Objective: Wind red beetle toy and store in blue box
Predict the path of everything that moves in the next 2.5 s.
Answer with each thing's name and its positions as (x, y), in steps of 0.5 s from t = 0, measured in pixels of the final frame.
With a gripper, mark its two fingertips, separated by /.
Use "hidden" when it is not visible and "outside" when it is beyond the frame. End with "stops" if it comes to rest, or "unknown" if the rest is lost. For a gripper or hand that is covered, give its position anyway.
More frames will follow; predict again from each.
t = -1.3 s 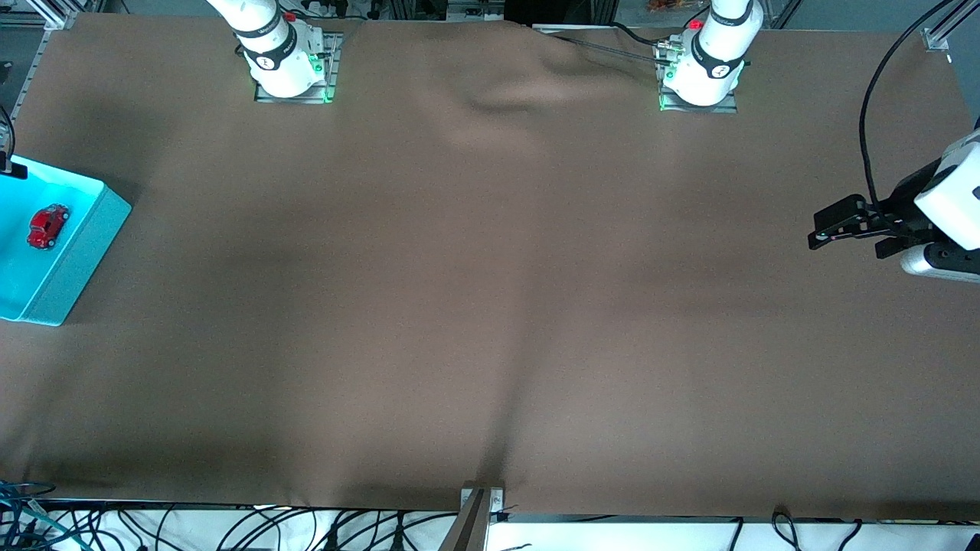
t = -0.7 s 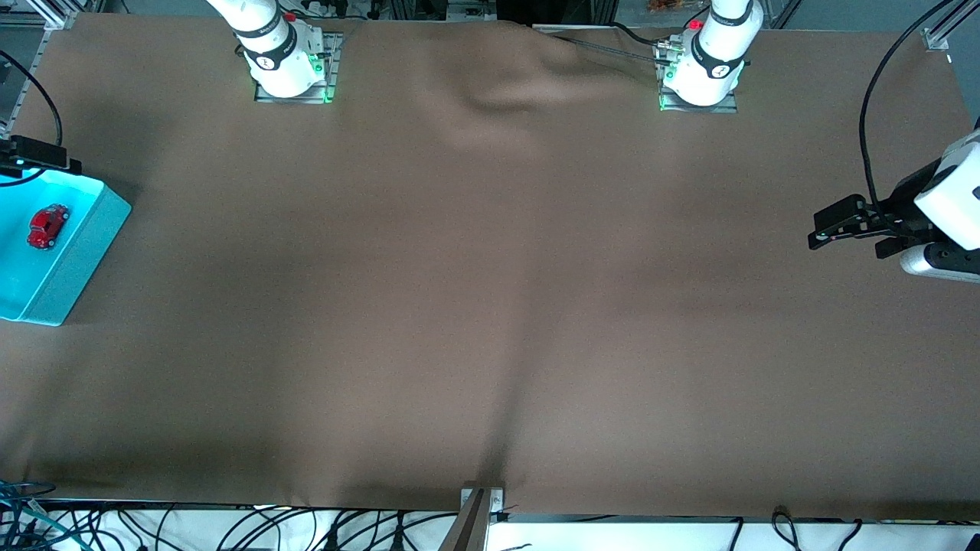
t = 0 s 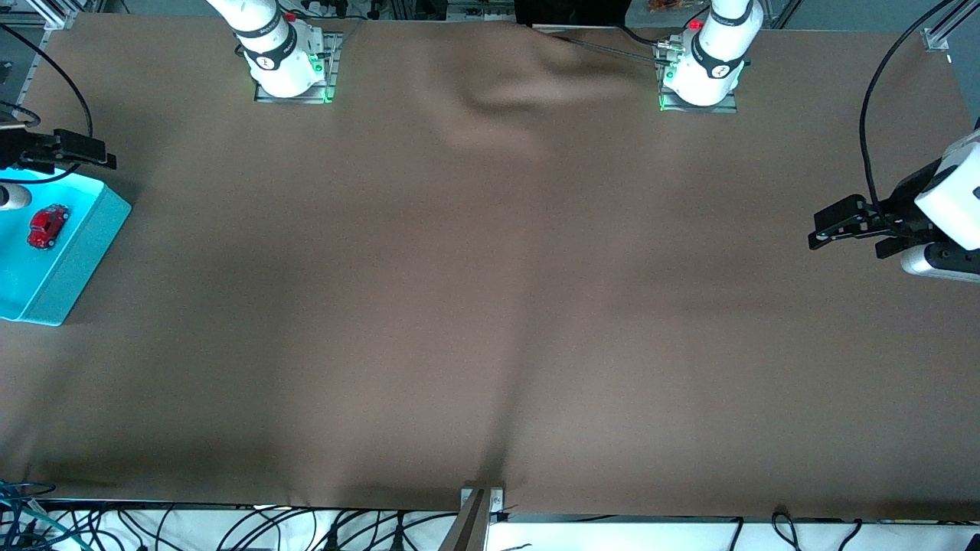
robot's right gripper: (56, 168)/(113, 163) (91, 166)/(148, 163) (120, 189)/(177, 184) (136, 182)/(196, 178) (132, 173)/(193, 168) (127, 172)/(189, 168)

